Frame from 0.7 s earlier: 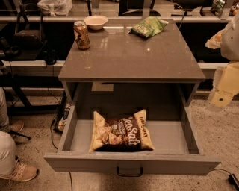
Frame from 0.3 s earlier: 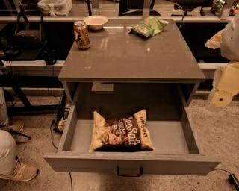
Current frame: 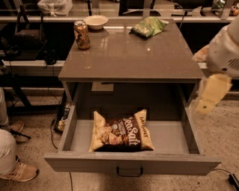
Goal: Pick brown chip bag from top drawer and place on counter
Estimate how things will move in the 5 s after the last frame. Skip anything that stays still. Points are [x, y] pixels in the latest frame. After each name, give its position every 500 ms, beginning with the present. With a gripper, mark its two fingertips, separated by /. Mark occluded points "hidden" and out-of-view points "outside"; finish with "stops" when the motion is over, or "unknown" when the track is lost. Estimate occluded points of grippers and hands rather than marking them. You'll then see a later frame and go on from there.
brown chip bag: [121, 133] [121, 133] [121, 133] [121, 133] [121, 133] [121, 133] [122, 133] [124, 131] [129, 124] [138, 115] [146, 108]
robot gripper: [198, 116]/[198, 100] [162, 131]/[162, 116] [149, 136]/[149, 122] [136, 140]/[137, 125] [125, 141]/[127, 125] [120, 142]/[122, 125] [122, 143]/[124, 128] [126, 140]/[128, 128] [133, 127]/[134, 119] [144, 114]/[144, 110] [154, 108]/[154, 104]

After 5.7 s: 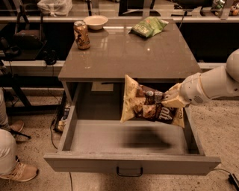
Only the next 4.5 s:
brown chip bag: [152, 103] [157, 80] [158, 57] [161, 47] [161, 41] [157, 35] [156, 34] [156, 38] [157, 41] [159, 43]
robot gripper: [161, 104]/[161, 99] [167, 79]/[167, 74] [169, 56]/[170, 51] [172, 46]/[173, 42] [172, 40]/[173, 36] [166, 35]/[167, 31] [163, 33]/[164, 29] [161, 35]/[162, 32] [160, 42]/[162, 32] [160, 48]/[162, 31]

